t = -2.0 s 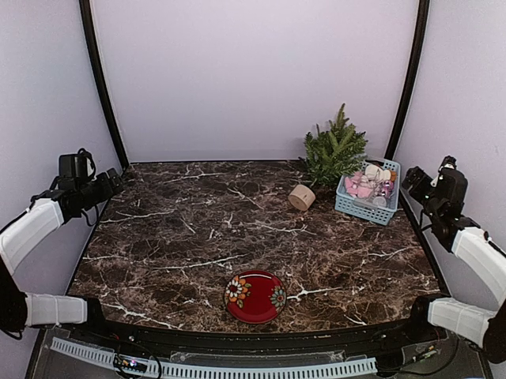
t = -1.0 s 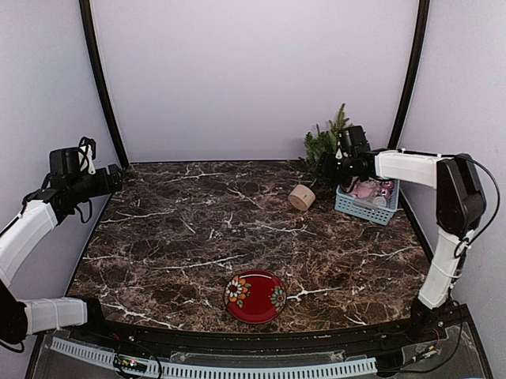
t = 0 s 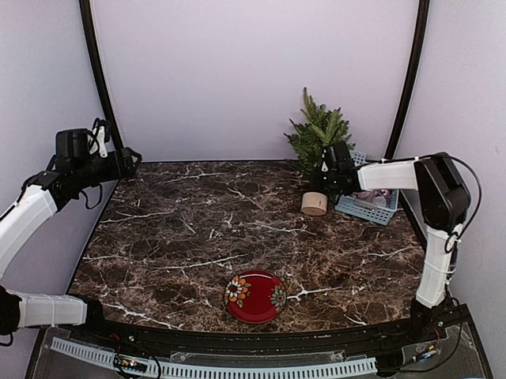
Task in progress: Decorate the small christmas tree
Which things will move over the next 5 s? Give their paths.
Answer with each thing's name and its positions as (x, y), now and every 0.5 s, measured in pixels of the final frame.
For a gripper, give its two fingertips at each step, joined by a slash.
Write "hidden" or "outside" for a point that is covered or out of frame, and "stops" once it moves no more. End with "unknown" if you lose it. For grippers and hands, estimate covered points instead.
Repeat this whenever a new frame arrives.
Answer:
small green christmas tree with wooden base: (318, 148) (250, 150) (229, 166) (225, 172) (224, 163) (231, 157) (238, 161) stops
robot's left gripper: (117, 163)/(141, 158) (195, 119)/(214, 109) (193, 123)/(207, 115) (196, 118)/(197, 118) (206, 114)/(207, 114) (215, 117)/(216, 118) (218, 115)/(232, 122) (183, 114)/(205, 122) (129, 176)/(151, 171) (116, 181)/(141, 180) (113, 178)/(138, 178)
robot's right gripper: (312, 181)/(315, 182) (261, 198)/(264, 196) (244, 225)/(248, 222) (241, 225)/(248, 220) (255, 215)/(281, 203) (303, 207)/(330, 204) (321, 194)/(352, 195) (347, 158)/(380, 164) (372, 178)/(393, 183) (371, 174)/(387, 178) (374, 177)/(375, 177)

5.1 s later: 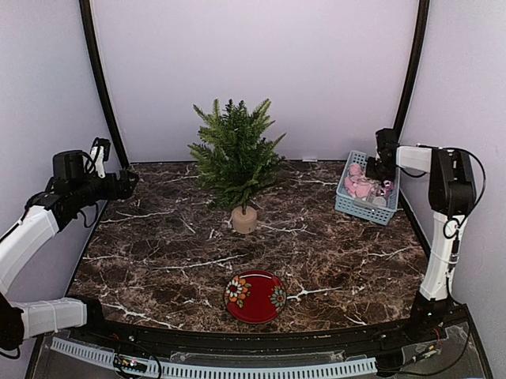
white ball string lights with clear battery box: (372, 188) (389, 135) (380, 152) (351, 143) (323, 134) (302, 131) (295, 133) (294, 134) (295, 136) (292, 164) (287, 221)
robot's left gripper: (113, 177)/(138, 177) (113, 157)/(133, 158) (161, 160)/(176, 168) (239, 172)/(255, 189) (270, 163)/(289, 182) (282, 166)/(297, 181) (283, 159)/(299, 173) (291, 159)/(301, 168) (298, 162)/(302, 166) (286, 189)/(290, 193) (274, 247)/(277, 251)
robot's right gripper: (376, 174)/(376, 174) (399, 116)/(399, 116) (388, 127)/(388, 127) (358, 118)/(358, 118) (335, 100)/(335, 100) (313, 92)/(313, 92) (303, 91)/(303, 91) (302, 93)/(302, 93) (302, 95)/(302, 95) (318, 125)/(318, 126) (316, 216)/(336, 219)

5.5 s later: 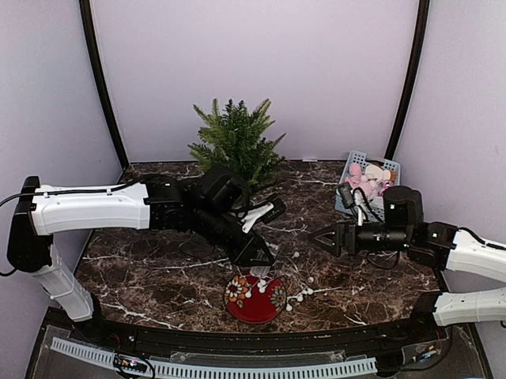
white ball string lights with clear battery box: (281, 279) (280, 279) (278, 280) (304, 203) (287, 244) (282, 256) (277, 259) (275, 251) (293, 225) (281, 261) (274, 262)
robot's left gripper: (268, 259)/(272, 263) (266, 257)/(270, 260) (262, 251)/(266, 254) (224, 226)/(228, 228) (235, 238)/(239, 241) (227, 260)/(231, 263) (224, 266)/(228, 269) (214, 259)/(219, 262) (217, 227)/(221, 229) (202, 251)/(206, 253) (200, 257)/(204, 259)
robot's right gripper: (310, 238)/(323, 233) (288, 259)/(302, 252) (288, 259)/(288, 259) (352, 182)/(352, 182) (330, 230)/(354, 230) (296, 225)/(317, 219) (279, 252)/(294, 246) (286, 237)/(287, 237) (330, 198)/(331, 198) (344, 220)/(366, 225) (317, 227)/(340, 228)

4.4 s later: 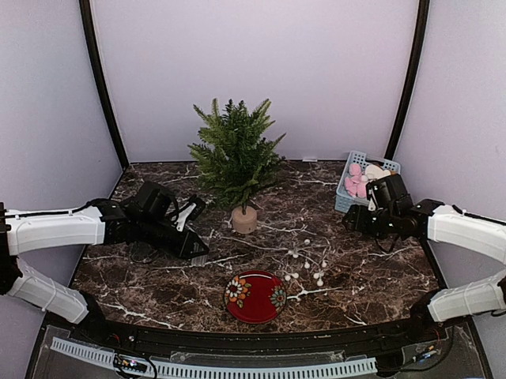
white ball string lights with clear battery box: (283, 261) (274, 262) (274, 261) (279, 248) (281, 244) (280, 243) (274, 232) (285, 237) (296, 243) (304, 247) (304, 247)
robot's left gripper: (203, 250)/(207, 251) (200, 257)/(204, 258) (195, 255)/(199, 257) (185, 243)/(190, 244) (190, 254)/(194, 255) (190, 255)/(194, 256) (168, 244)/(173, 244) (158, 235)/(163, 234) (166, 237)/(170, 236) stops
robot's right gripper: (344, 220)/(363, 226) (324, 222)/(348, 224) (312, 232)/(312, 232) (360, 186)/(366, 189) (340, 220)/(360, 224) (303, 218)/(321, 217) (349, 171)/(349, 171) (420, 154)/(420, 154) (384, 207)/(404, 215) (340, 225)/(361, 229) (325, 230)/(344, 232)

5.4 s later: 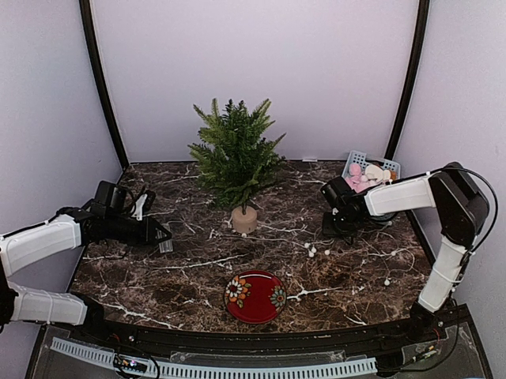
white ball string lights with clear battery box: (304, 247) (304, 231) (312, 226) (317, 225) (318, 226) (315, 224) (312, 230) (312, 229) (314, 228) (319, 230) (329, 231)
robot's left gripper: (166, 237)/(170, 236) (165, 220)/(169, 221) (177, 224)/(180, 227) (180, 219)/(183, 221) (185, 217)/(189, 219) (178, 209)/(181, 212) (170, 221)/(174, 224) (171, 218)/(175, 221) (178, 211)/(181, 214) (195, 207)/(198, 210) (209, 206)/(212, 208)
robot's right gripper: (332, 232)/(333, 232) (359, 193)/(360, 193) (393, 188)/(394, 188) (400, 189)/(400, 189) (398, 191)/(398, 191) (397, 192)/(398, 192) (393, 202)/(393, 202) (390, 201)/(390, 201) (392, 201)/(392, 202) (399, 206)/(399, 206) (409, 206)/(409, 206)

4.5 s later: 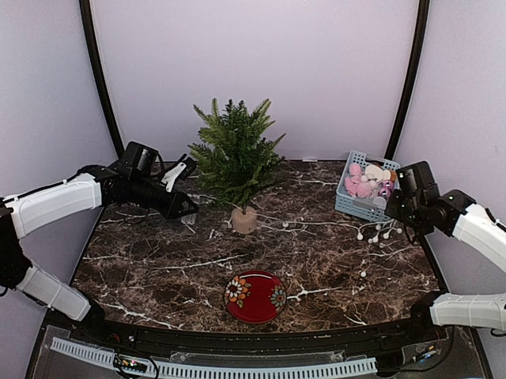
white ball string lights with clear battery box: (319, 230) (330, 230) (320, 245) (320, 247) (320, 247) (320, 247) (321, 246) (322, 238) (318, 225) (317, 218) (320, 220)
robot's left gripper: (194, 207)/(197, 209) (208, 205)/(211, 208) (213, 207)/(216, 209) (214, 206)/(217, 208) (214, 206)/(217, 208) (213, 206)/(216, 208) (212, 205)/(216, 207) (201, 203)/(212, 209) (195, 203)/(207, 208) (209, 215)/(213, 216) (213, 214)/(224, 216)
robot's right gripper: (398, 206)/(398, 206) (410, 206)/(410, 206) (367, 218)/(389, 224) (331, 243)/(348, 240) (324, 256)/(338, 254) (324, 262)/(335, 261) (333, 259)/(333, 259) (345, 220)/(345, 220) (359, 172)/(359, 172) (371, 158)/(371, 158) (367, 159)/(367, 159)

